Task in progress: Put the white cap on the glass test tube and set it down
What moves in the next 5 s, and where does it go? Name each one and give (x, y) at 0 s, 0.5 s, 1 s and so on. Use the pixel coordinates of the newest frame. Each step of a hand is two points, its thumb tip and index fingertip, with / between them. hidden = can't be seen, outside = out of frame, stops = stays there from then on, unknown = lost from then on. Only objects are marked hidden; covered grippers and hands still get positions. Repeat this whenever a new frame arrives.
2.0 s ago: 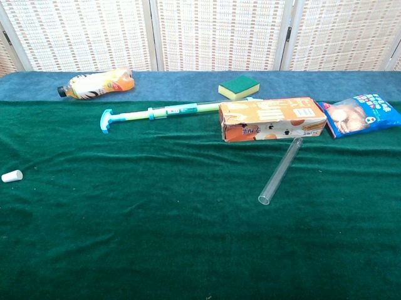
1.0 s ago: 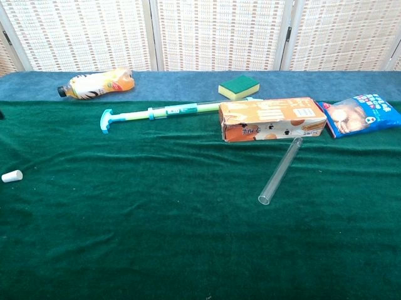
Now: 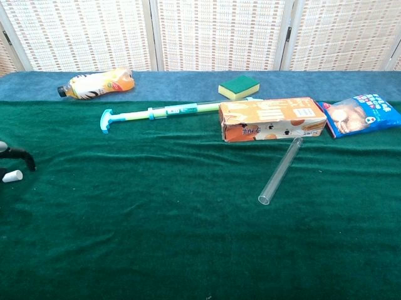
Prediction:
white cap: (12, 176) (12, 176) (1, 176) (0, 181) (0, 180) (0, 180) (0, 180) (0, 180) (0, 179) (1, 166) (0, 166)
left robot hand: (5, 171)/(33, 169) (0, 176)/(21, 173) (0, 176)/(3, 167) (0, 176)/(1, 163) (0, 174)/(3, 159) (0, 175)/(2, 166) (0, 177)/(2, 170) (0, 178)/(0, 171) (0, 176)/(0, 170) (0, 164)/(0, 157) (0, 161)/(0, 154)

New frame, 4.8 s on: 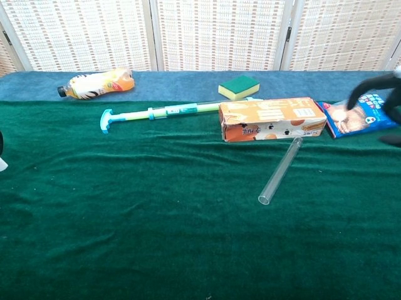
white cap: (1, 164) (0, 169) hidden hidden hidden hidden hidden (6, 150) (35, 108) (64, 89) (89, 81)
glass test tube: (281, 171) (281, 171) (281, 171) (281, 171) (283, 172) (288, 172) (290, 165) (291, 151) (257, 145) (216, 142) (184, 135)
left robot hand: (0, 161)/(0, 154) outside outside outside outside outside outside outside (24, 111)/(34, 99) (53, 92)/(63, 78) (78, 85)/(89, 71)
right robot hand: (381, 139)/(349, 107) (312, 165)/(286, 146) (302, 171)/(281, 155) (295, 174)/(278, 162) (293, 173)/(281, 163) (293, 174)/(286, 166) (294, 169)/(286, 161) (294, 157)/(286, 146) (263, 155)/(258, 143) (223, 155)/(221, 145) (190, 149)/(190, 139)

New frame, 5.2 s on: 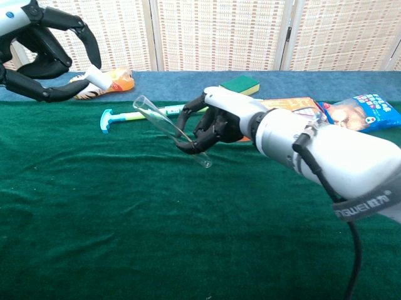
white cap: (98, 77) (109, 81) (111, 85) (113, 88) (115, 91) (115, 94) (126, 112) (163, 150) (175, 172) (176, 180) (175, 179)
glass test tube: (172, 131) (157, 127) (156, 126) (154, 127) (150, 130) (152, 131) (176, 133) (211, 146) (222, 163) (223, 169) (222, 166)
left robot hand: (87, 82)/(98, 67) (98, 85)/(108, 69) (99, 89)/(110, 73) (102, 92)/(112, 77) (105, 96)/(115, 81) (104, 101)/(118, 74) (90, 116)/(118, 38) (64, 122)/(90, 49) (56, 125)/(81, 55) (51, 121)/(74, 58) (41, 115)/(63, 60)
right robot hand: (177, 145)/(178, 136) (162, 140)/(164, 131) (160, 138)/(162, 129) (157, 138)/(158, 130) (151, 140)/(152, 131) (153, 141)/(154, 131) (179, 141)/(179, 131) (218, 152)/(215, 142) (226, 169)/(223, 160) (229, 169)/(221, 151) (262, 141)/(244, 107)

